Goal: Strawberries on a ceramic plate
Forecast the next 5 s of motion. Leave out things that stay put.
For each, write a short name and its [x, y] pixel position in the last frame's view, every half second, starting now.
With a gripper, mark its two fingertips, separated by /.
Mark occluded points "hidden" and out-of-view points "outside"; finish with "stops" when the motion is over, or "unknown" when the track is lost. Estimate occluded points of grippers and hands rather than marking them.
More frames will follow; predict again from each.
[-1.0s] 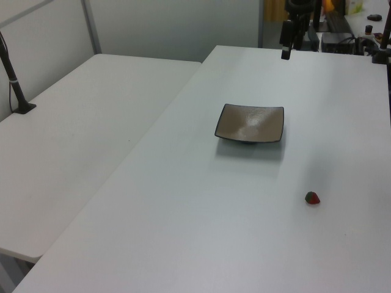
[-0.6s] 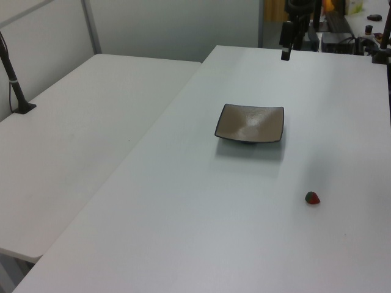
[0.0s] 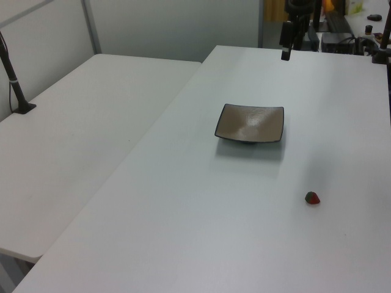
red strawberry: [312, 198] [312, 198] [312, 198] [312, 198] [312, 198] [312, 198] [313, 198] [312, 192] [311, 138] [303, 87] [274, 77]
gripper: [296, 51]/[286, 60] [295, 62]/[293, 74] [302, 99]/[307, 115] [308, 142]/[314, 160] [313, 170]/[320, 190] [309, 183]/[315, 203] [311, 194]/[315, 205] [312, 196]/[314, 203] [311, 137]/[312, 142] [305, 88]/[305, 92] [274, 76]/[272, 79]

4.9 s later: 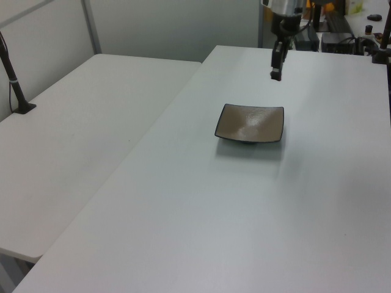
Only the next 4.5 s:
red strawberry: [276, 75] [255, 92] [248, 114] [249, 126] stops
gripper: [278, 76]/[276, 80] [256, 92]/[253, 96] [249, 114]/[246, 118] [250, 116]/[244, 126] [252, 103]/[244, 115] [288, 61]/[280, 70] [306, 52]/[297, 61] [301, 53]/[291, 62] [290, 52]/[284, 62] [289, 50]/[283, 60]

